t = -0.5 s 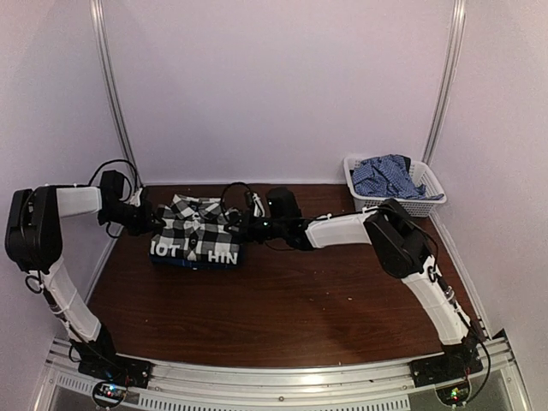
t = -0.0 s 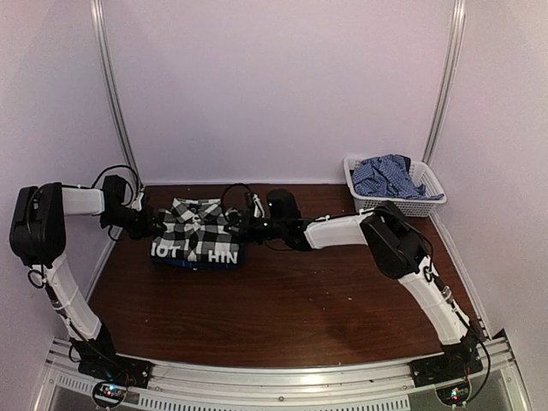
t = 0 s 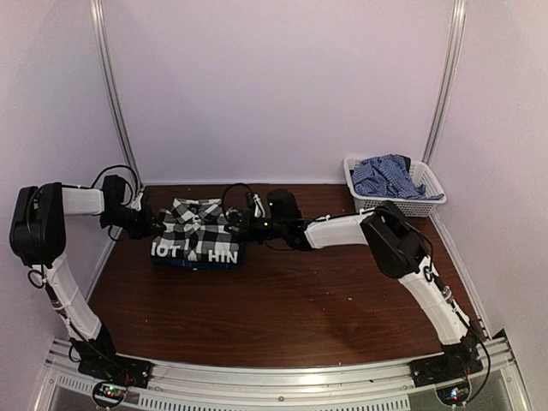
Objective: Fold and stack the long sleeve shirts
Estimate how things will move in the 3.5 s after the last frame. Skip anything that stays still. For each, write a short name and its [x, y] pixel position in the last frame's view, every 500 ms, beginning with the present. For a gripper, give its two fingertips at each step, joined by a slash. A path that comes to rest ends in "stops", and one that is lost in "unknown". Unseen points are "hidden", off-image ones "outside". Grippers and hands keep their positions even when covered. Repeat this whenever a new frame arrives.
left gripper: [166, 226]/[165, 229] [170, 223]/[169, 229] [175, 220]/[172, 229] [176, 221]/[173, 231] [171, 214]/[167, 223] [161, 188]/[156, 190] [155, 184]/[148, 182] [152, 187]/[144, 184]
right gripper: [228, 223]/[227, 230] [260, 216]/[259, 222] [292, 208]/[291, 214] [327, 205]/[328, 211] [362, 205]/[366, 213] [381, 197]/[386, 203] [392, 188]/[398, 192] [397, 184]/[402, 188]

